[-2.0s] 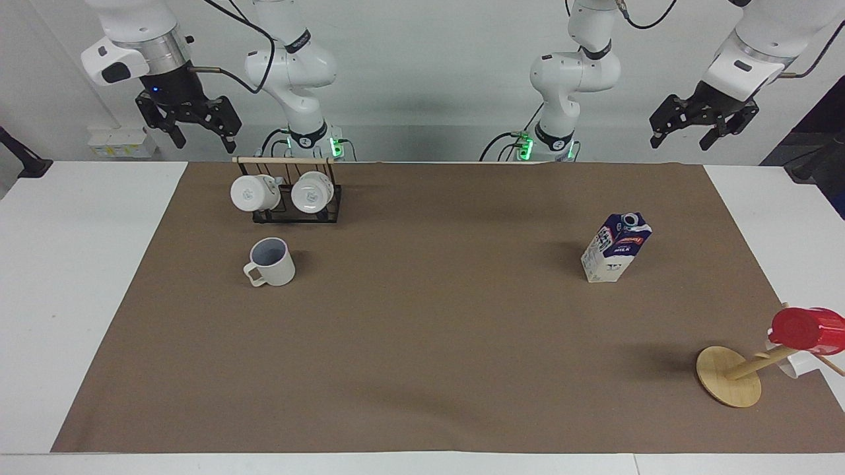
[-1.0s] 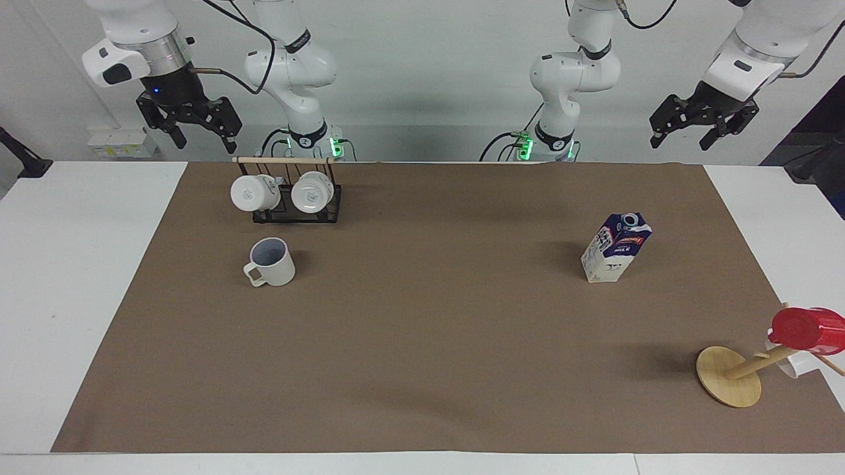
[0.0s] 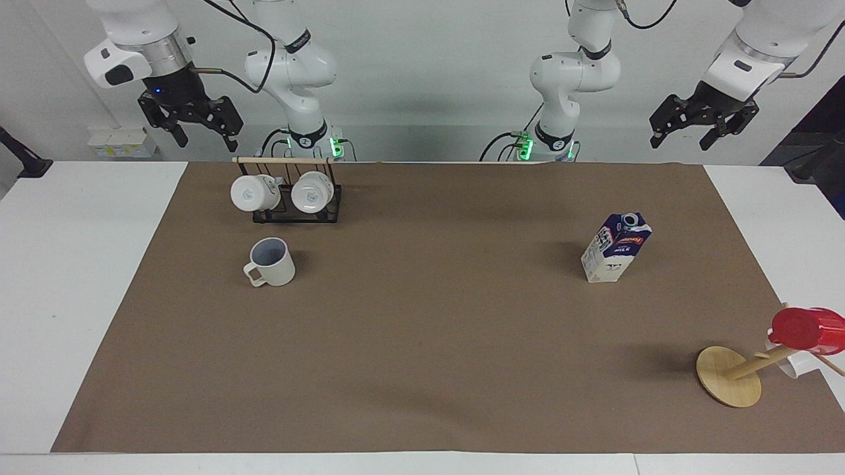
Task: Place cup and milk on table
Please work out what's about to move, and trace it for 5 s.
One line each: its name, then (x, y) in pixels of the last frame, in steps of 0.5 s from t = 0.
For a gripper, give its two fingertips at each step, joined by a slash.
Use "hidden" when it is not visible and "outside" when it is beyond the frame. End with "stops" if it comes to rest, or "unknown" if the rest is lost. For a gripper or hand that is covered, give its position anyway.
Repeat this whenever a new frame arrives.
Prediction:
left gripper: (184, 145)/(234, 150) (184, 145)/(234, 150) (183, 148)/(233, 153) (181, 153)/(232, 157) (182, 155)/(233, 160) (182, 157)/(234, 163) (183, 160)/(234, 164) stops

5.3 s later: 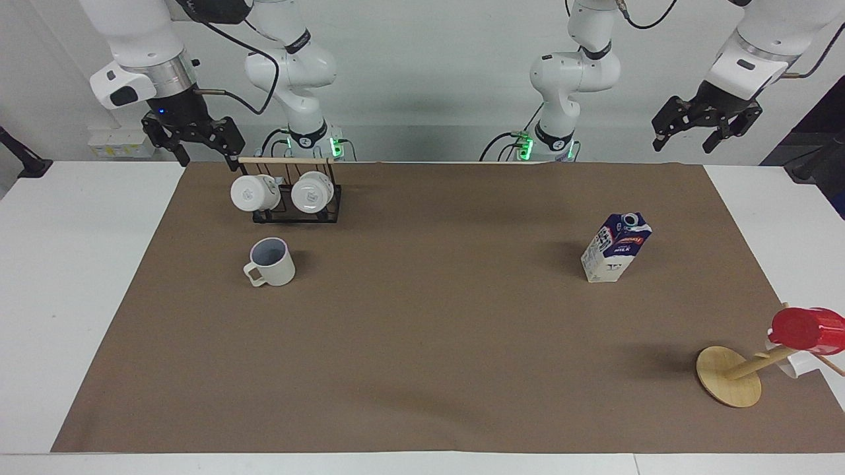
white mug: (271, 261) (271, 261) (271, 261) (271, 261) (271, 261) (271, 261) (271, 261) (271, 266) (270, 269) (264, 275) (297, 267)
left gripper: (185, 165)/(235, 170) (189, 171)/(239, 176) (206, 197)/(253, 201) (226, 232)/(270, 236) (239, 241)/(281, 245) (260, 254)/(301, 257) (269, 261)/(308, 264) (276, 265)/(298, 267) (280, 267)/(290, 269) (277, 274)/(285, 278) (310, 267)/(318, 271)
right gripper: (657, 150)/(708, 153) (661, 152)/(711, 154) (662, 153)/(714, 154) (665, 154)/(716, 155) (665, 154)/(716, 156) (659, 159)/(709, 160) (646, 174)/(695, 175) (632, 195)/(678, 197) (624, 208)/(669, 210) (620, 216)/(664, 217) (617, 222)/(661, 224)

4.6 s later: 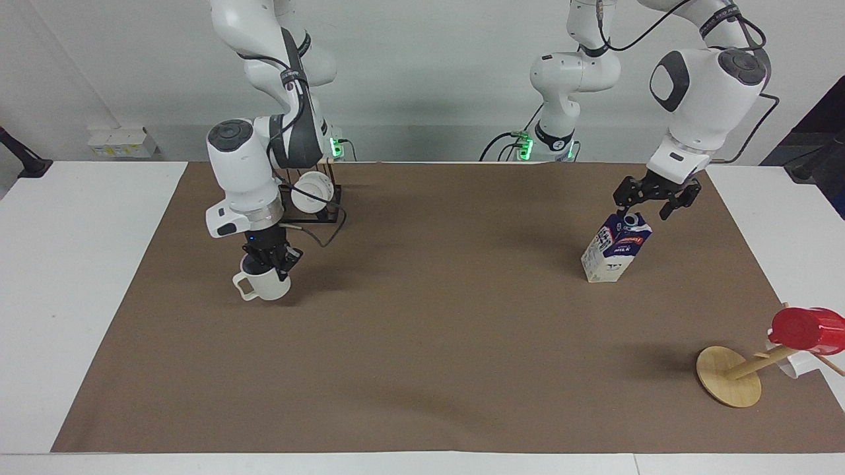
white mug: (263, 277) (307, 264) (363, 262) (410, 261) (422, 261) stops
blue and white milk carton: (615, 248) (615, 248) (615, 248) (616, 248) (618, 248) (617, 247) (615, 239) (601, 235) (558, 232) (511, 230) (497, 241)
left gripper: (276, 276)/(284, 280) (319, 264)/(326, 268) (375, 265)/(383, 269) (422, 264)/(430, 268) (434, 264)/(440, 268) (437, 265)/(444, 270) (430, 265)/(449, 275) (419, 255)/(454, 271) (372, 226)/(413, 240) (288, 213)/(335, 221) (225, 198)/(273, 204)
right gripper: (619, 218)/(663, 219) (617, 223)/(660, 225) (616, 227)/(655, 230) (616, 231)/(648, 233) (620, 232)/(642, 233) (619, 230)/(641, 231) (617, 219)/(639, 220) (603, 213)/(626, 214) (559, 205)/(581, 206) (508, 205)/(531, 207) (493, 222)/(514, 223)

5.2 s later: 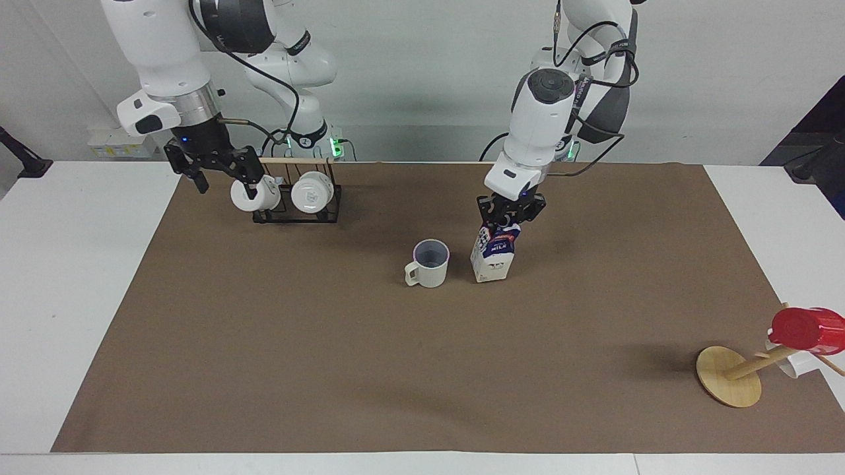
left gripper: (203, 191)/(252, 198) (176, 176)/(226, 182) (159, 141)/(209, 148) (167, 145)/(217, 150) stops
right gripper: (491, 230)/(511, 231) (491, 231)/(511, 232) (491, 232)/(511, 233) (490, 233)/(515, 235) (489, 218)/(528, 217) (496, 203)/(542, 203) (546, 195)/(594, 196) (601, 175)/(651, 177) (619, 172)/(667, 173) (629, 169)/(679, 170) (632, 168)/(682, 167)

